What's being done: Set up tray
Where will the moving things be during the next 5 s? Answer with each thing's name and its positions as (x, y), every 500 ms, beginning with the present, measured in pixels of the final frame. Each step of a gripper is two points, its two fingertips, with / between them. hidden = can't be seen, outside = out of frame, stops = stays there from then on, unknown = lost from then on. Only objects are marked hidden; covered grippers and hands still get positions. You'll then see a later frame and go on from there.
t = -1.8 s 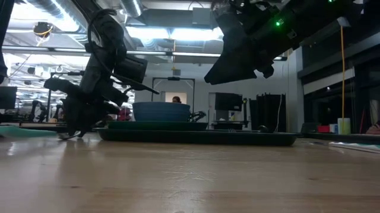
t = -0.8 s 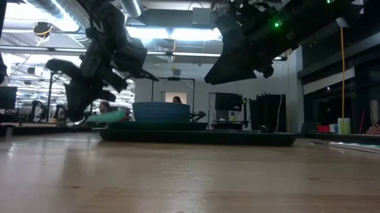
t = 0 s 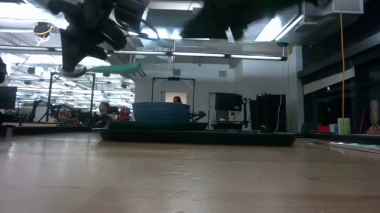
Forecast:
spoon with mint green handle: (102, 70) (116, 60) (119, 60) (122, 61) (125, 60) (127, 60) (129, 59) (131, 57) (132, 57) (136, 58) (149, 59)
robot's left gripper: (66, 71)/(66, 71) (78, 64)/(78, 64) (86, 65)/(86, 65) (88, 65)/(88, 65) (89, 66)/(89, 66) (89, 64)/(89, 64) (89, 62)/(89, 62) (87, 59)/(87, 59) (87, 58)/(87, 58) (88, 60)/(86, 56) (114, 54)/(110, 50)
robot's right gripper: (179, 42)/(184, 44) outside (146, 16)/(149, 17) (124, 47)/(130, 42) (123, 67)/(128, 57) (128, 70)/(132, 61) (129, 69)/(132, 62) (132, 69)/(133, 65) (132, 68)/(133, 66) (134, 72)/(135, 69) (150, 71)/(151, 69)

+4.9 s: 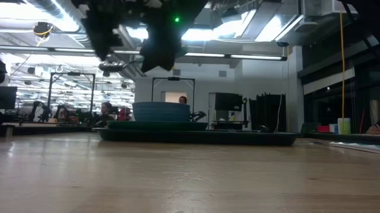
spoon with mint green handle: (142, 60) (174, 57) (206, 55) (225, 57) (226, 68) (226, 88) (225, 108) (226, 114) (227, 116) (226, 121) (227, 123)
robot's left gripper: (101, 61)/(97, 58) (131, 23)/(129, 22) (119, 29)/(119, 29) (119, 27)/(119, 27) (119, 28)/(119, 28) (119, 28)/(119, 28) (119, 28)/(119, 28) (118, 29)/(118, 29) stops
robot's right gripper: (144, 72)/(145, 70) (179, 77)/(181, 75) (202, 75)/(204, 73) (215, 65)/(218, 66) (217, 76)/(220, 76) (218, 94)/(222, 94) (220, 119)/(224, 120) (221, 124)/(224, 124) (223, 124)/(226, 124) (222, 130)/(226, 131) (224, 132)/(228, 132)

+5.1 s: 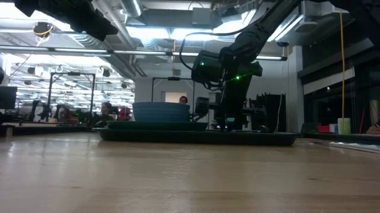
spoon with mint green handle: (227, 123) (227, 123) (227, 123) (227, 124) (227, 126) (227, 127) (227, 129) stops
robot's right gripper: (224, 132)/(228, 132) (225, 132)/(228, 132) (225, 132)/(229, 133) (225, 132)/(230, 133) (225, 133)/(230, 134) (224, 134)/(230, 135) (225, 134)/(229, 135) (221, 133)/(233, 135) (221, 125)/(233, 127) (228, 94)/(239, 94) (253, 83)/(264, 85)

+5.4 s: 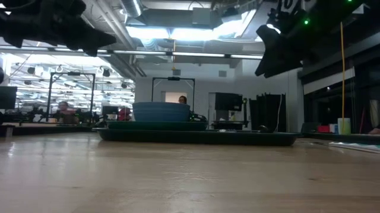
chopsticks in white paper wrapper: (348, 146) (348, 146) (348, 146) (348, 146) (348, 146) (348, 146) (348, 146) (348, 146) (346, 146) (335, 130) (321, 111)
robot's left gripper: (116, 40)/(116, 40) (110, 40)/(110, 40) (109, 40)/(109, 40) (109, 40)/(109, 40) (109, 41)/(109, 41) stops
robot's right gripper: (257, 77)/(266, 78) (260, 62)/(268, 65) (305, 87)/(313, 90) (318, 93)/(326, 95) (339, 116)/(347, 115) (336, 125)/(345, 123) (337, 145)/(347, 144) (339, 150)/(350, 149) (341, 150)/(344, 150) (334, 140)/(337, 140) (310, 111)/(312, 112)

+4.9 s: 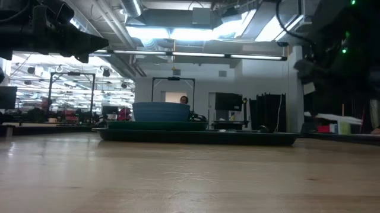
chopsticks in white paper wrapper: (327, 117) (298, 87) (288, 76) (275, 61) (264, 50) (260, 58) (256, 67) (253, 79) (252, 96) (252, 113) (254, 120)
robot's left gripper: (109, 43)/(109, 43) (109, 43)/(108, 43) (109, 43)/(109, 43) (109, 43)/(109, 43) (109, 43)/(109, 43) (109, 43)/(109, 43) (109, 43)/(109, 43) (109, 43)/(109, 43) (108, 48)/(108, 48) (108, 49)/(108, 49) (107, 52)/(107, 52)
robot's right gripper: (316, 118)/(318, 118) (284, 84)/(286, 85) (278, 72)/(279, 72) (269, 60)/(270, 62) (258, 42)/(259, 44) (242, 39)/(243, 40) (242, 61)/(244, 62) (247, 75)/(249, 75) (250, 104)/(253, 104) (248, 118)/(251, 118) (252, 130)/(255, 129)

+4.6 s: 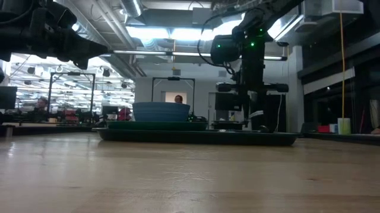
chopsticks in white paper wrapper: (252, 117) (254, 121) (257, 126) (257, 126) (258, 127) (259, 130) stops
robot's left gripper: (108, 50)/(107, 50) (107, 52)/(107, 52) (107, 53)/(107, 53) (107, 53)/(107, 53) (107, 53)/(107, 53) (107, 53)/(107, 53) (107, 54)/(107, 54) (107, 53)/(107, 53) (102, 43)/(102, 43) (104, 45)/(104, 45) (104, 47)/(104, 47)
robot's right gripper: (249, 119)/(252, 119) (253, 130)/(256, 130) (254, 129)/(257, 129) (255, 130)/(258, 129) (255, 130)/(258, 129) (252, 130)/(259, 129) (250, 112)/(257, 112) (250, 77)/(252, 77) (246, 55)/(246, 55) (251, 94)/(251, 94) (234, 78)/(234, 78)

